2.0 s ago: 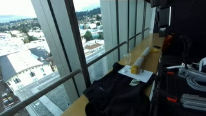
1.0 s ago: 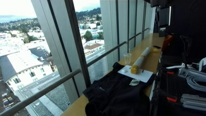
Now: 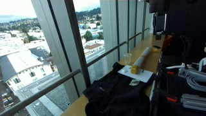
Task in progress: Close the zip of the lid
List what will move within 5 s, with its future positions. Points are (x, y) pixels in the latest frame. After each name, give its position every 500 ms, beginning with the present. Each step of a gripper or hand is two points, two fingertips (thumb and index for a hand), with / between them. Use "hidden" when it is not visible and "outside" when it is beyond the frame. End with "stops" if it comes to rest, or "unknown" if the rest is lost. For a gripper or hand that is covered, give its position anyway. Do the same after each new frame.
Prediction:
human hand: (205, 48)/(204, 50) (201, 52)/(199, 55) (197, 56)/(194, 60) (193, 58)/(191, 62) (192, 60)/(190, 63) outside outside outside outside outside outside
gripper: (155, 35)/(158, 39) (145, 43)/(145, 48) (139, 58)/(139, 64) (134, 65)/(132, 70) (130, 69)/(128, 74) (128, 71)/(126, 77) (127, 74)/(125, 80) (126, 76)/(124, 81) (128, 76)/(126, 82) (128, 77)/(126, 82) (127, 79)/(127, 80)

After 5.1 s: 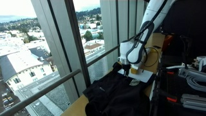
gripper: (127, 80)/(127, 80) (126, 80)/(126, 80) (123, 83)/(123, 83) (120, 89)/(119, 90) (117, 94)/(117, 95) (113, 98)/(113, 99) (108, 103)/(108, 104) (104, 109)/(104, 110) (100, 113)/(100, 114) (99, 115)/(99, 115) (97, 112)/outside

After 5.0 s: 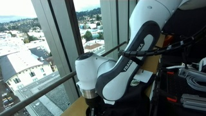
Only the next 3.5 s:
gripper: (97, 112)/outside (104, 97)/(103, 111) (120, 78)/(120, 89) (133, 59)/(134, 66) (136, 46)/(137, 51) (141, 40)/(143, 45) stops

